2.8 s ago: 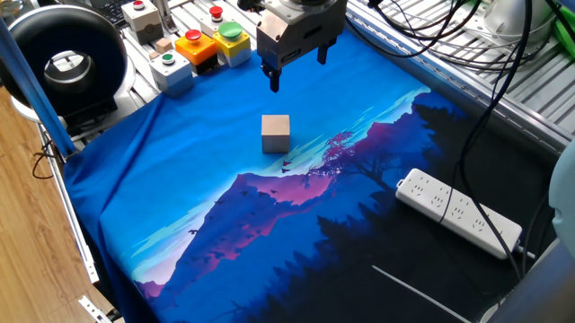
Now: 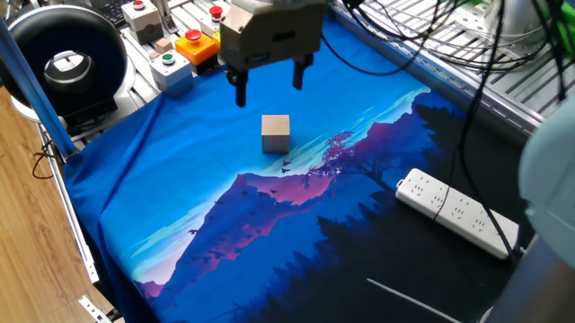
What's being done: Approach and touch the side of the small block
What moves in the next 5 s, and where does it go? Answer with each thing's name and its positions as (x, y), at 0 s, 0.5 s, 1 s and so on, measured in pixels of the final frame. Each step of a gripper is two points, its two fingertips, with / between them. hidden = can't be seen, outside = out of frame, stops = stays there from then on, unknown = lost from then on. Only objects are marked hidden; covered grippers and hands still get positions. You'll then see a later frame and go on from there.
gripper: (272, 98)/(275, 97) (261, 104)/(265, 104) (255, 115)/(260, 113) (230, 122)/(279, 98) (237, 119)/(277, 99) (256, 112)/(259, 111) (233, 122)/(265, 107) (222, 126)/(263, 107) (236, 120)/(256, 111) (239, 119)/(260, 110) (249, 115)/(252, 114)

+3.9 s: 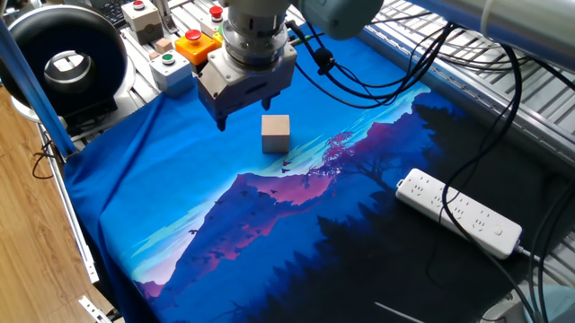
gripper: (235, 120)/(256, 111) (239, 119)/(259, 110) (240, 119)/(260, 110) (248, 116)/(252, 114) (248, 116)/(251, 115) (249, 116)/(252, 115) (247, 113)/(250, 111) (244, 118)/(247, 117) (260, 124)/(263, 122) stops

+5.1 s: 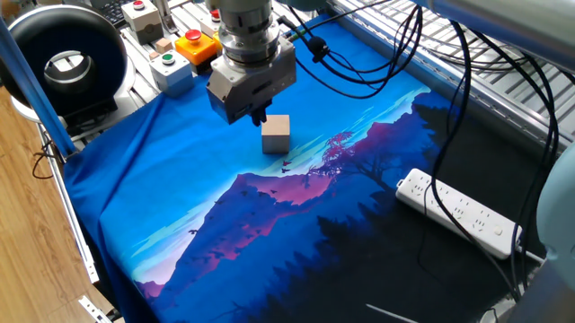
gripper: (260, 121)/(263, 119) (259, 123)/(262, 122) (248, 125)/(251, 123) (237, 126)/(240, 124) (235, 127)/(238, 125) (231, 137)/(234, 135) (235, 130)/(238, 129) (239, 128)/(242, 127) (240, 132)/(243, 131) (251, 133)/(254, 132) (256, 132)/(258, 131)

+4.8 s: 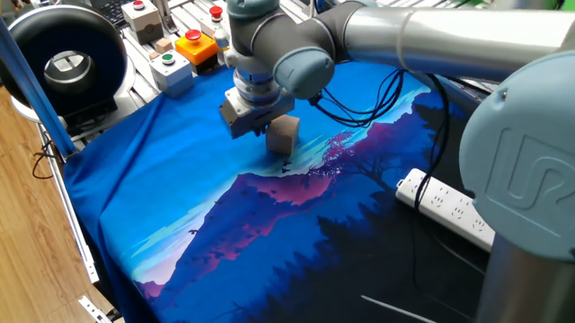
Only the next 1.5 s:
gripper: (258, 130)/(261, 129) (247, 140)/(249, 139) (250, 125)/(253, 124) (245, 110)/(248, 109)

